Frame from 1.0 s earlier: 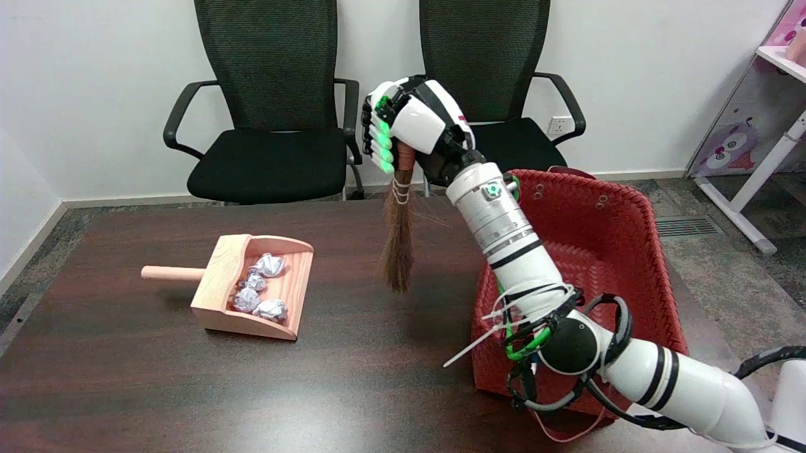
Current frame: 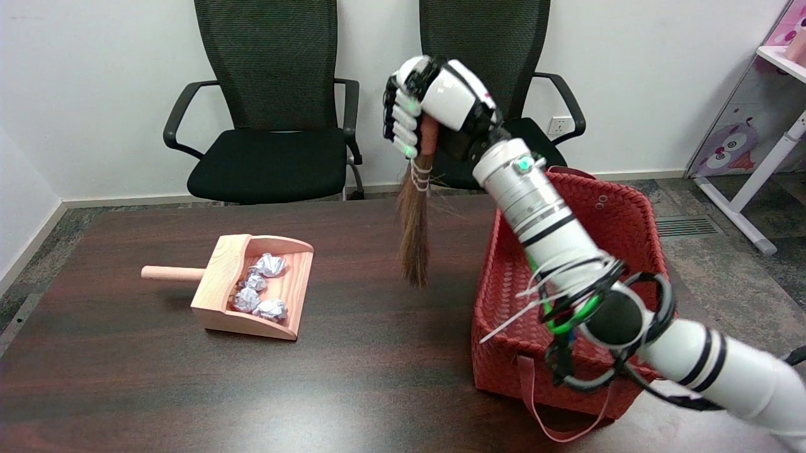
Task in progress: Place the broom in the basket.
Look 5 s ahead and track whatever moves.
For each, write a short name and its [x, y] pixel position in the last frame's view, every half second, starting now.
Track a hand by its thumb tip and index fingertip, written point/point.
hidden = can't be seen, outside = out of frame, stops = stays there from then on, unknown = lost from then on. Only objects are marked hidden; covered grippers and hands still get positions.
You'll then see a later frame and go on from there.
brown straw broom: [418, 199] [469, 166] [519, 133] [555, 125] [564, 170] [550, 215] [530, 249] [526, 268] [519, 271] [506, 275] [505, 276]
five-fingered robot hand: [407, 77]/[393, 88] outside outside outside [577, 45]/[563, 55] [558, 93]/[545, 103] [529, 131]/[519, 141] [515, 160]/[505, 169] [503, 165]/[490, 178] [485, 155]/[460, 178] [482, 146]/[457, 165]

